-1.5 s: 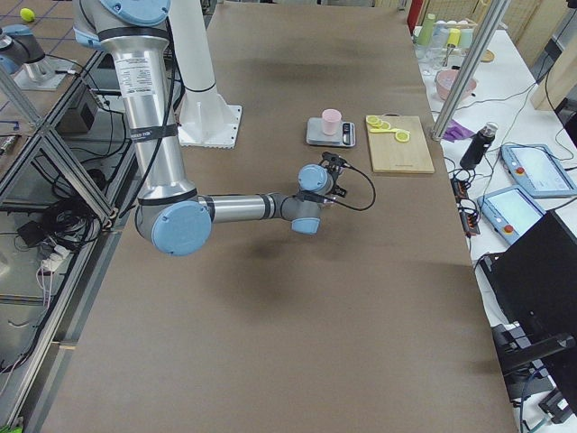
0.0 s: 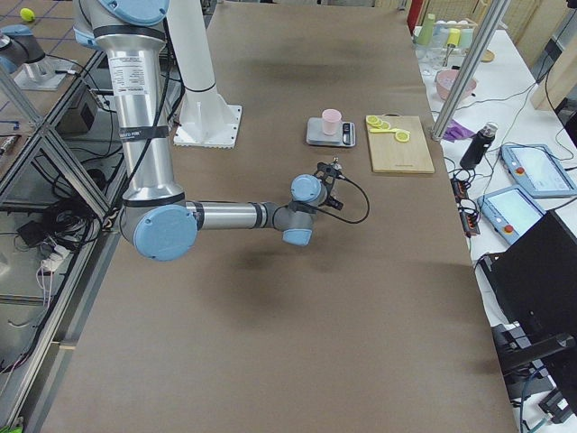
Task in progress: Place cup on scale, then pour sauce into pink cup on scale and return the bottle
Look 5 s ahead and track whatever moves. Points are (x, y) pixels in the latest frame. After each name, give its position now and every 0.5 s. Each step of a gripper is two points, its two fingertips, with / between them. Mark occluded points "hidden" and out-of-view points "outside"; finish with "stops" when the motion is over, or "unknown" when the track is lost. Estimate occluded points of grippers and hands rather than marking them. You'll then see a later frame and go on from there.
black gripper: (340, 209)/(343, 205) (341, 230)/(344, 225) (343, 252)/(346, 248) (343, 297)/(346, 293) (348, 307)/(350, 305) (344, 310)/(346, 307) (339, 311)/(341, 307) (334, 312)/(335, 308) stops

